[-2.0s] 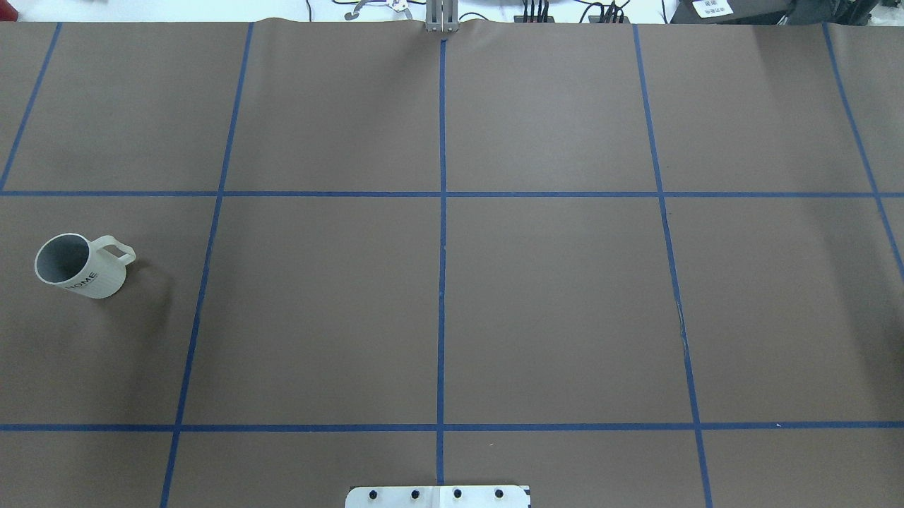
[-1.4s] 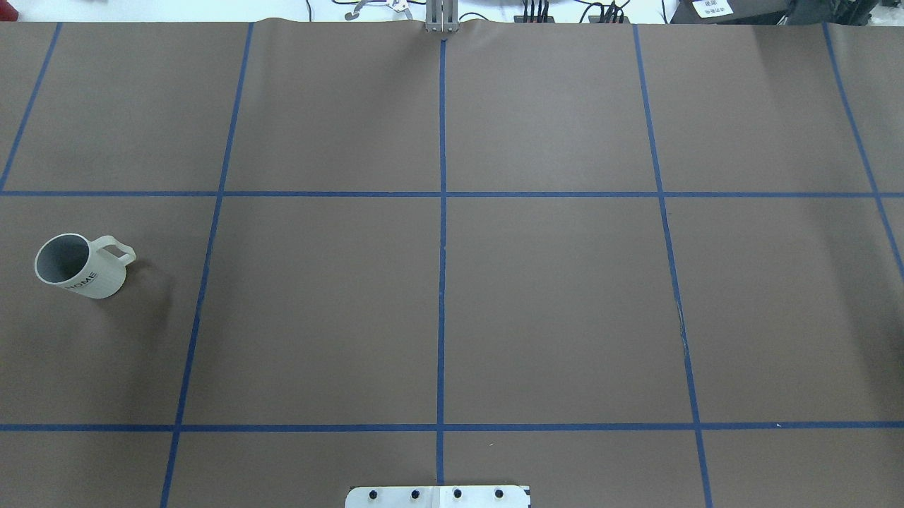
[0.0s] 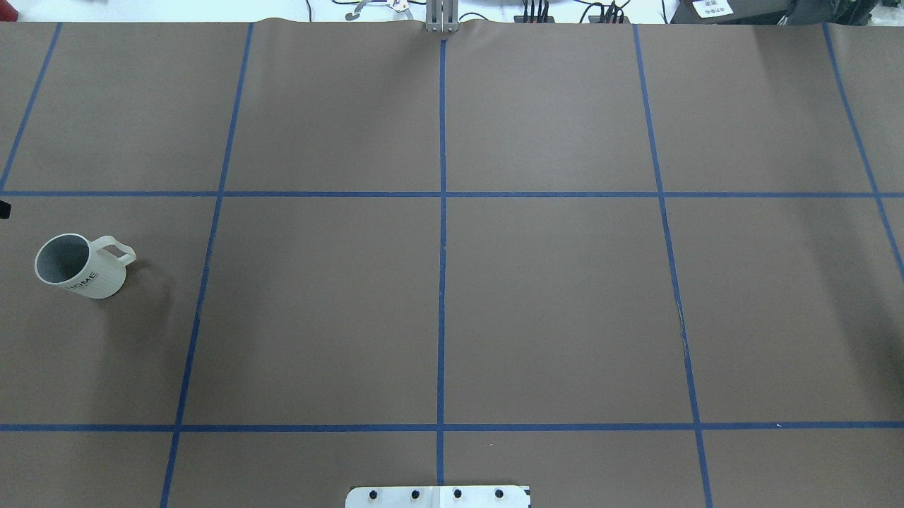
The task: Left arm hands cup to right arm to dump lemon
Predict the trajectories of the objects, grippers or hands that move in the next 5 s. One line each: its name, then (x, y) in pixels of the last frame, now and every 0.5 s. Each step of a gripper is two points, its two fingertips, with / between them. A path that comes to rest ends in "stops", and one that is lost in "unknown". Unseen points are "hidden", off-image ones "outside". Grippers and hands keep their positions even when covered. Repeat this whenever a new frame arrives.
white HOME mug: (83, 265) (83, 265) (83, 265) (83, 265) (93, 254) (123, 177) (174, 118) (246, 71) (342, 72) (420, 89) (431, 97)
robot's left gripper: outside/(8, 213) (1, 242)/(57, 237) (17, 261)/(70, 257) (39, 263)/(63, 261) (60, 253)/(63, 253) (83, 180)/(86, 180) (128, 114)/(131, 114) (215, 84)/(217, 82) (322, 86)/(323, 83) (390, 107)/(392, 105) (402, 112)/(404, 110)
robot's right gripper: outside outside outside outside outside outside (808, 81)/(857, 72) (695, 72)/(743, 67) (611, 75)/(658, 70) (559, 105)/(603, 95) (523, 137)/(565, 117)

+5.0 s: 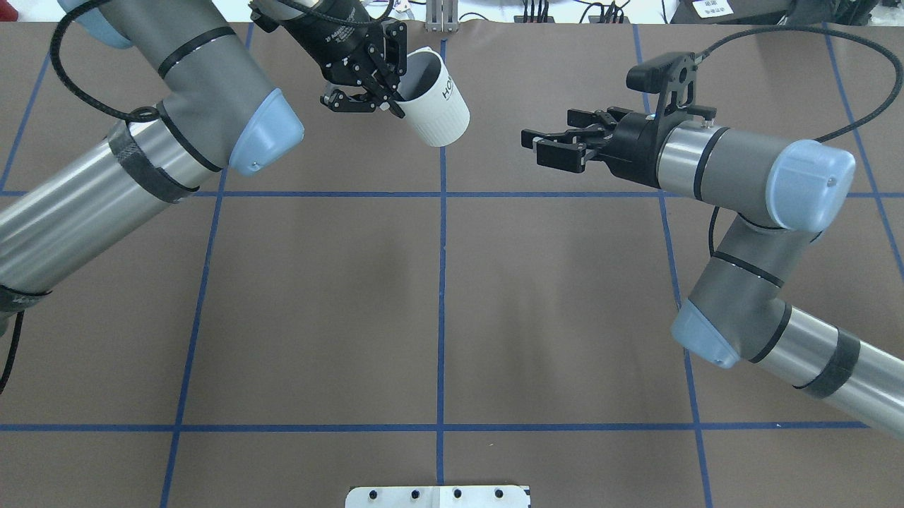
white HOME mug: (431, 97) (446, 104) (462, 111) (483, 126) (500, 138) (514, 148) (516, 150) (516, 146) (517, 139) (524, 134) (569, 115)
robot's left gripper: (402, 112)/(404, 110) (421, 112)/(423, 109) (436, 125)/(438, 123) (456, 138)/(458, 136) (472, 153)/(473, 151) (485, 166)/(487, 164) (487, 168)/(489, 166) (488, 167)/(490, 165) (476, 176)/(508, 143) (455, 155)/(501, 106) (418, 110)/(460, 57)
robot's right gripper: (523, 137)/(565, 117) (502, 156)/(547, 128) (489, 168)/(535, 137) (486, 171)/(533, 140) (488, 170)/(535, 140) (486, 174)/(533, 143) (487, 174)/(534, 144) (488, 174)/(535, 144) (492, 167)/(537, 140) (496, 166)/(541, 139) (531, 137)/(578, 113)

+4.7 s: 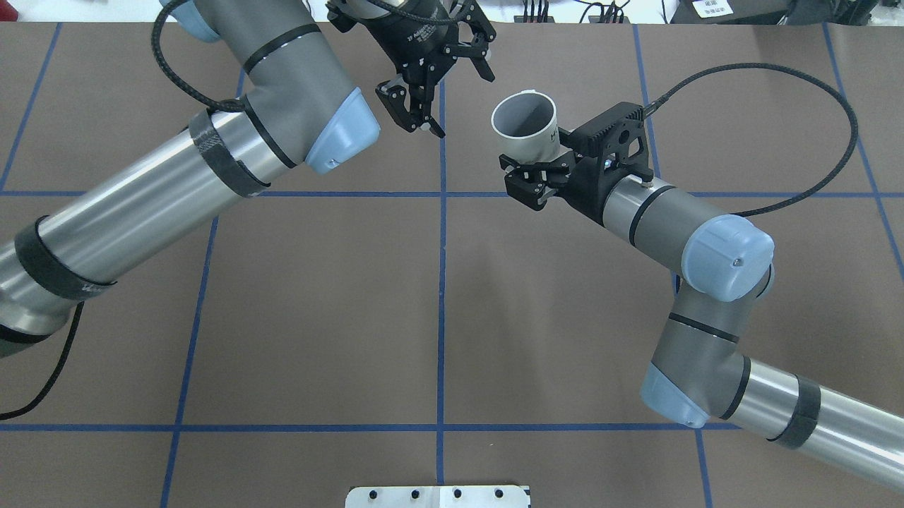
white HOME mug: (527, 131) (601, 103) (706, 105) (822, 136) hidden hidden hidden hidden hidden hidden hidden
robot's left gripper: (442, 133)/(486, 82) (408, 105)/(450, 53) (399, 103)/(443, 52) (390, 92)/(434, 41) (388, 90)/(433, 39) (389, 89)/(434, 37) (388, 87)/(434, 35) (325, 102)/(376, 59) (260, 115)/(314, 89) stops
robot's right gripper: (503, 159)/(548, 133) (562, 121)/(609, 101) (667, 119)/(714, 102) (799, 148)/(838, 135) outside outside outside outside outside outside outside

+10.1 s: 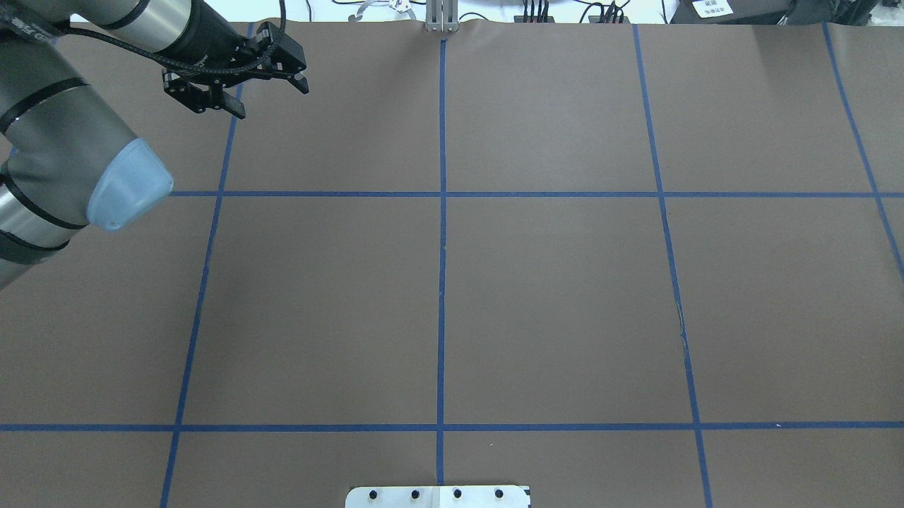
white HOME mug: hidden hidden hidden hidden hidden hidden hidden (676, 65) (575, 101) (530, 131) (517, 145)
robot's left gripper: (247, 111)/(304, 89) (248, 112)/(305, 90) (250, 115)/(307, 92) (252, 117)/(309, 95) (253, 117)/(310, 95) (251, 119)/(308, 97) (256, 121)/(313, 99) (273, 119)/(330, 96) (345, 129)/(403, 96) (373, 131)/(430, 95) (387, 124)/(443, 88)
robot's right gripper: outside outside outside outside outside outside (787, 58)/(840, 41) (621, 87)/(672, 66) (539, 121)/(590, 99) (501, 156)/(552, 135) (492, 167)/(543, 146)

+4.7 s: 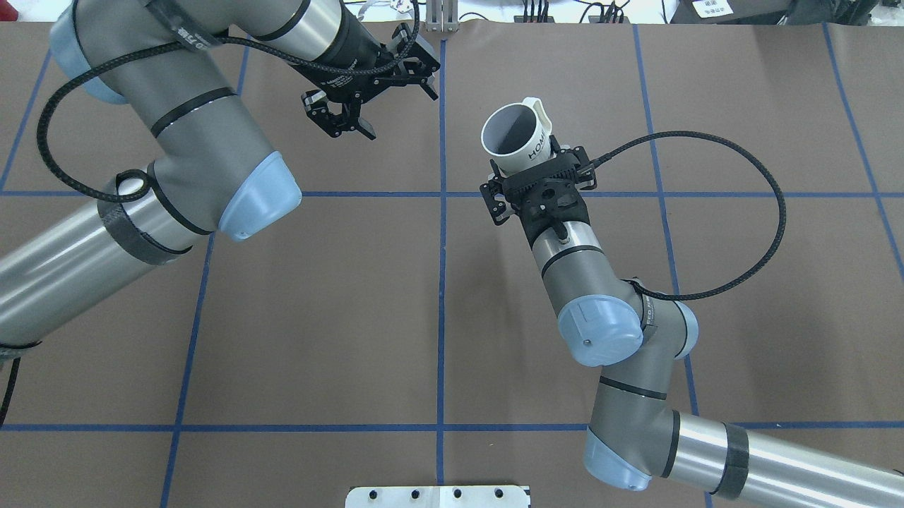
white HOME mug: (520, 143) (515, 147) (511, 151) (510, 153) (510, 154) (510, 155) (510, 155) (510, 155) (510, 155) (506, 146) (498, 126)
robot's left gripper: (375, 131)/(431, 95) (407, 116)/(461, 81) (426, 129)/(477, 98) (439, 147)/(484, 122) (452, 160)/(490, 140) (462, 165)/(494, 148) (467, 164)/(492, 151) (469, 165)/(487, 156) (472, 165)/(488, 157) (481, 161)/(484, 159) (479, 156)/(482, 154)
robot's right gripper: (497, 162)/(548, 140) (488, 170)/(540, 149) stops

